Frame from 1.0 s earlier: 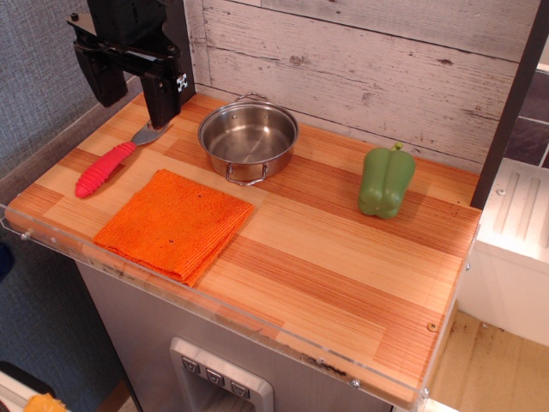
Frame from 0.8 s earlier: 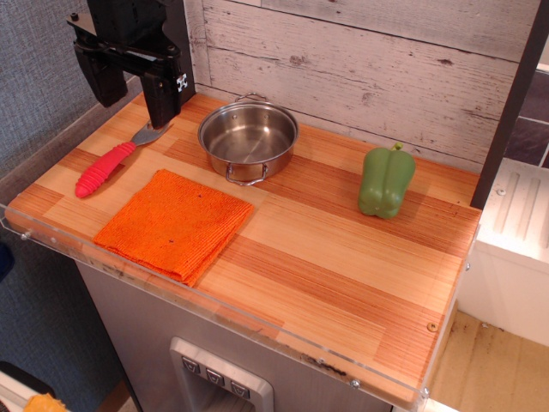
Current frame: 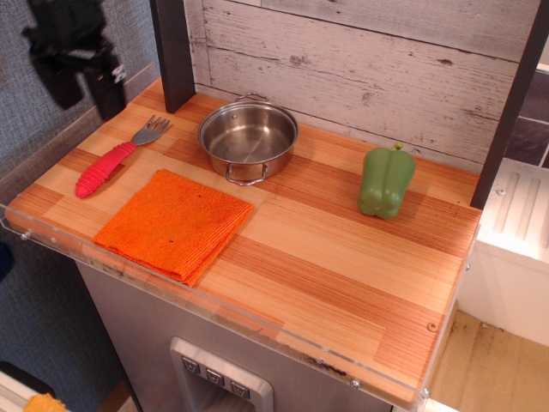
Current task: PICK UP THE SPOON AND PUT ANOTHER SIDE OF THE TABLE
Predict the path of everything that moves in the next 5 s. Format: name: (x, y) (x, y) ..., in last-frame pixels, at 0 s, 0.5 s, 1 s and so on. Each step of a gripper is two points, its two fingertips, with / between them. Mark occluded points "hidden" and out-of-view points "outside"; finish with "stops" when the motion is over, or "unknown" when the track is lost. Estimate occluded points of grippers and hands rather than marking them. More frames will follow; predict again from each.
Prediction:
fork with red handle: (119, 156) (115, 156) (95, 156) (102, 143) (108, 101) (175, 148) (229, 208) (255, 225) (273, 232) (271, 237) (268, 242)
black robot gripper: (69, 106)/(110, 117) (76, 140)/(117, 157) (72, 164)/(109, 181) (79, 160)/(102, 172) (78, 123)/(104, 136) (140, 176)/(167, 192) (195, 232)/(220, 248) (229, 248)/(250, 261) (244, 253)/(267, 267) (183, 218)/(217, 233) (123, 183)/(167, 198)

